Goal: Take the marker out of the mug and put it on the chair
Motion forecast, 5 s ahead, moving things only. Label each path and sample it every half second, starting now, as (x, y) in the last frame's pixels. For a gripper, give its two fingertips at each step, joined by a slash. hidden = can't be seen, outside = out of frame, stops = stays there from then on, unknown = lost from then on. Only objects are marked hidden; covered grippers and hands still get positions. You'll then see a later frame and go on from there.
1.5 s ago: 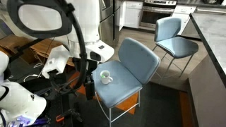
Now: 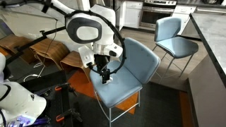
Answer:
gripper: (105, 83)/(99, 73) (111, 75)/(105, 67) (111, 72)/(105, 66) (108, 73)/(104, 68) (108, 75)/(104, 70) (108, 76)/(106, 72) (108, 77)/(105, 73) (107, 78)/(104, 74) (105, 78)/(103, 75) (104, 77)/(104, 75) (104, 74)/(103, 72)

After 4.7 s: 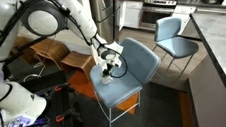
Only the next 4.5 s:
green-capped marker: (105, 77) (105, 73) (106, 70) (108, 67) (110, 65) (111, 68) (111, 69) (110, 70) (109, 71) (108, 73)
gripper: (104, 76)/(104, 75) (104, 72)/(104, 71) (105, 68)/(104, 66) (109, 67)/(108, 66) (108, 64)/(108, 63) (109, 66)/(108, 65) (108, 69)/(108, 68) (107, 67)/(107, 67) (107, 67)/(107, 66) (110, 66)/(110, 62)

